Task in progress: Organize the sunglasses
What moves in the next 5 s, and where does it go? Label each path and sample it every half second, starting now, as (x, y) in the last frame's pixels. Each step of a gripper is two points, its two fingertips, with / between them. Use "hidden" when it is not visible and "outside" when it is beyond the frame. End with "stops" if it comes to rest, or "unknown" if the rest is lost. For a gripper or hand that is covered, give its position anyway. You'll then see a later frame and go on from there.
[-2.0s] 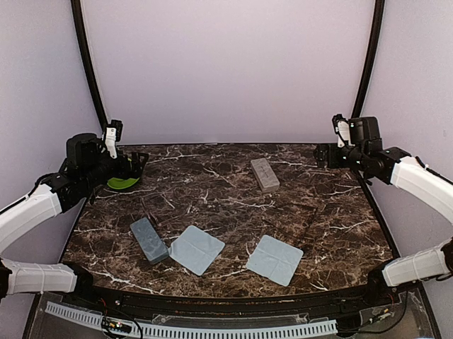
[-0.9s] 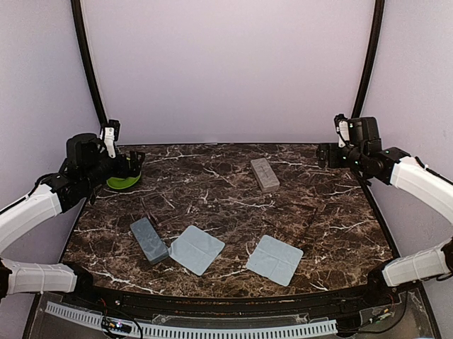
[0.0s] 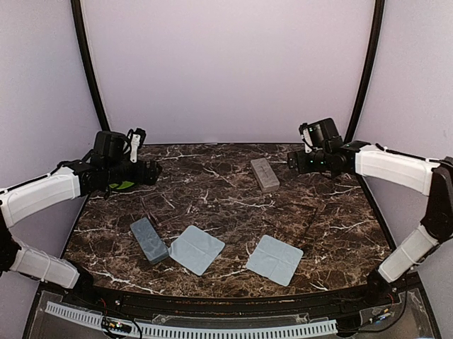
grey glasses case with teal lining: (265, 175) (265, 175) (265, 175) (263, 173) (250, 164) (235, 172) (228, 170) (222, 174) (221, 176) stops
robot's left gripper: (136, 164)/(161, 169) (140, 169)/(164, 175) (140, 169)/(164, 175) (144, 170)/(168, 176) (185, 186)/(206, 195) (205, 188)/(221, 199) (207, 180)/(215, 192) (215, 175)/(217, 183) (217, 171)/(217, 178) stops
robot's right gripper: (289, 163)/(315, 159) (261, 180)/(284, 176) (257, 188)/(278, 183) (262, 189)/(277, 185) (251, 178)/(265, 176) (239, 191)/(249, 186) (238, 190)/(245, 183) (235, 194)/(239, 187) (233, 197)/(237, 190) (233, 196)/(236, 189) (230, 195)/(234, 189)

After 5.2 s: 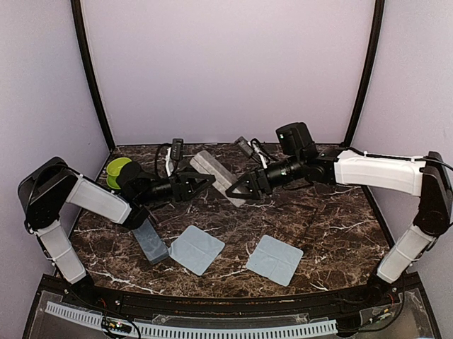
grey glasses case with teal lining: (219, 179) (220, 185) (221, 186) (220, 188) (222, 189) (225, 190) (227, 194) (229, 203) (230, 211) (231, 216) (231, 215)
robot's left gripper: (215, 174)/(214, 180) (217, 180)/(215, 186) (217, 181)/(216, 187) (216, 183)/(215, 189) (215, 185)/(211, 196) (209, 198)/(208, 200) (208, 195)/(205, 206) (189, 179)/(198, 193) (185, 188)/(198, 198) stops
robot's right gripper: (227, 194)/(233, 188) (223, 191)/(230, 185) (222, 193)/(229, 187) (223, 193)/(228, 188) (229, 193)/(229, 190) (243, 187)/(237, 186) (240, 181)/(241, 182) (241, 201)/(251, 202) (234, 207)/(241, 211) (232, 209)/(238, 213) (231, 209)/(239, 214)

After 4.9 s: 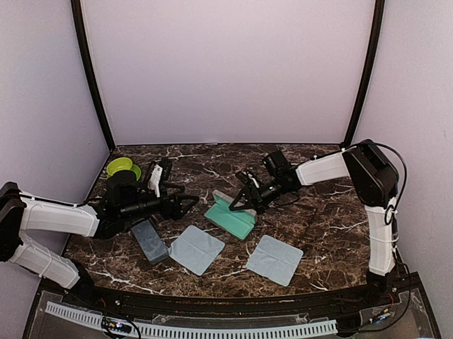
light blue cleaning cloth: (275, 260) (275, 260) (275, 260) (275, 260) (275, 260) (273, 261) (265, 267) (260, 270) stops
robot's left gripper: (185, 189)/(198, 199) (183, 188)/(198, 198) (175, 185)/(193, 194) (177, 186)/(195, 198) (201, 213)/(216, 229) (198, 212)/(216, 227) (194, 212)/(212, 226) (192, 215)/(210, 230) (218, 236)/(227, 246) (236, 248)/(244, 257) (233, 252)/(242, 263)
robot's right gripper: (231, 209)/(239, 214) (231, 208)/(242, 212) (240, 199)/(256, 200) (269, 206)/(288, 202) (266, 252)/(280, 242) (266, 277)/(281, 265) (248, 285)/(266, 273) (238, 287)/(261, 274) (259, 254)/(279, 249) (267, 269)/(283, 265) (261, 271)/(277, 267)

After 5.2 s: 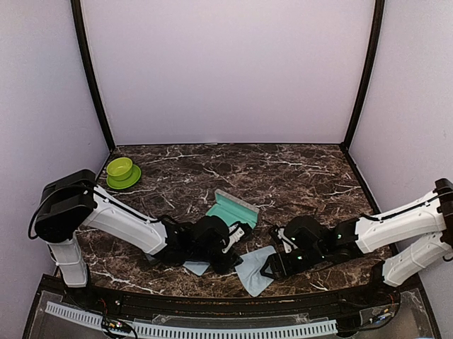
robot's left gripper: (233, 250)/(241, 261) (230, 248)/(238, 259) (229, 247)/(238, 260) (230, 248)/(237, 256) (229, 253)/(235, 259) (231, 258)/(236, 263) stops
robot's right gripper: (261, 273)/(277, 269) (255, 283)/(271, 279) (260, 276)/(279, 272) (270, 250)/(285, 247) (267, 250)/(278, 246) (265, 250)/(274, 246) (263, 249)/(270, 246) (266, 251)/(272, 248) (266, 250)/(270, 248) (267, 249)/(268, 248) (272, 249)/(272, 249)

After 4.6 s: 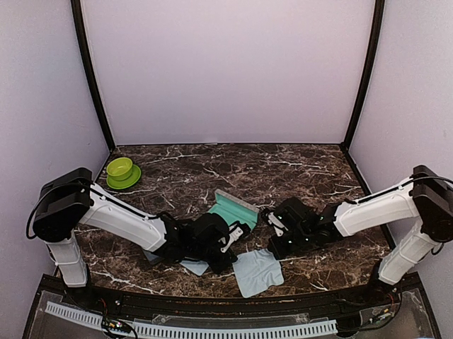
light blue cleaning cloth: (258, 271) (256, 270) (256, 270) (256, 270) (256, 270) (256, 270) (256, 270) (256, 270) (254, 265) stops
robot's left gripper: (235, 259)/(235, 260) (232, 257)/(233, 258) (234, 254)/(235, 254) (235, 254)/(235, 254) (235, 254)/(235, 254) (235, 254)/(235, 254) (234, 254)/(235, 255) (235, 254)/(236, 254) (233, 245)/(233, 246) (233, 244)/(233, 245) (232, 252)/(233, 252)
robot's right gripper: (269, 249)/(269, 249) (272, 248)/(272, 248) (268, 242)/(268, 241) (265, 247)/(273, 243) (262, 248)/(267, 244) (264, 248)/(268, 246) (266, 247)/(266, 247) (267, 247)/(268, 246) (270, 240)/(270, 240) (267, 235)/(267, 235) (270, 243)/(270, 243)

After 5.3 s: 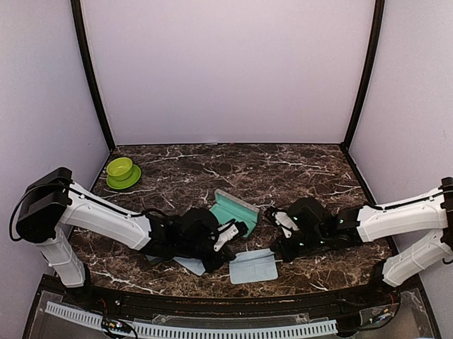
robot's left gripper: (234, 258)/(234, 258) (234, 264)/(234, 264) (233, 267)/(234, 268) (234, 270)/(234, 271) (233, 272)/(234, 272) (233, 274)/(233, 274) (234, 275)/(234, 277) (233, 278)/(234, 281) (233, 281)/(235, 284) (234, 277)/(237, 285) (230, 258)/(237, 268)
robot's right gripper: (271, 248)/(271, 248) (273, 257)/(273, 257) (272, 260)/(272, 260) (273, 261)/(273, 261) (272, 263)/(272, 263) (272, 264)/(273, 264) (273, 264)/(273, 264) (272, 267)/(274, 266) (273, 272)/(275, 271) (273, 269)/(280, 265) (273, 256)/(282, 251)

